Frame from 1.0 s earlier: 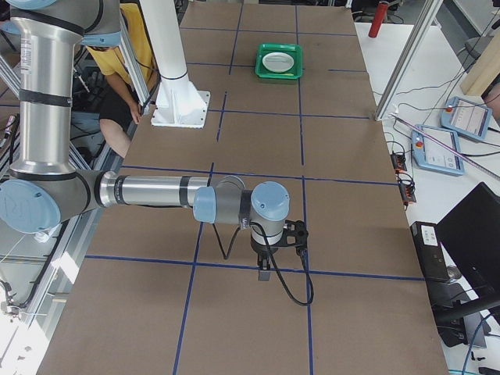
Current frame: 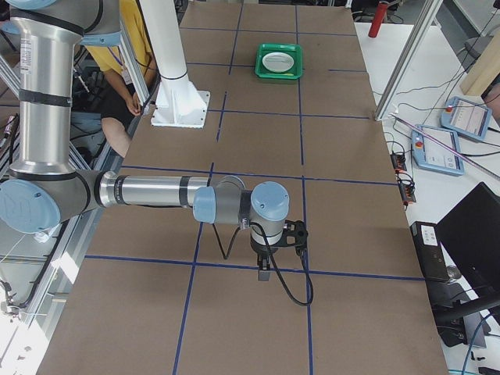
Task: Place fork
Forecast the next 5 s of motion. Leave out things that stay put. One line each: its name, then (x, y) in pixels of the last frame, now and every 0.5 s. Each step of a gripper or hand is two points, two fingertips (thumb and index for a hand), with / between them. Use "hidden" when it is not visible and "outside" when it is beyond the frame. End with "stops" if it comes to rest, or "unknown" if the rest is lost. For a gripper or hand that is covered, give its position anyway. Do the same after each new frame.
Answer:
white plastic fork: (278, 60) (278, 60) (278, 60) (278, 60) (278, 60) (278, 60) (278, 60) (284, 49) stops

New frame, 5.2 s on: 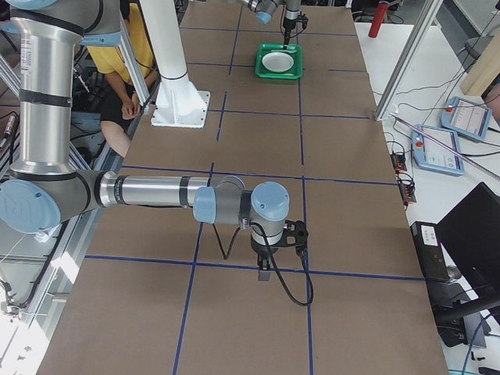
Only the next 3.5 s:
right gripper: (285, 49)/(285, 47) (289, 31)/(289, 29) (291, 19)/(291, 16) outside outside outside outside outside
hand on the left: (133, 112)/(130, 119) (122, 77)/(121, 77) (116, 59)/(116, 55) (121, 79)/(121, 79) (126, 99)/(126, 103) (131, 114)/(131, 122) (134, 116)/(133, 123) (137, 117)/(135, 123)
hand on the right: (134, 106)/(137, 115) (131, 104)/(132, 112) (128, 103)/(129, 110) (127, 102)/(130, 111) (126, 102)/(131, 112) (125, 96)/(129, 106) (120, 69)/(118, 75) (116, 49)/(110, 52)

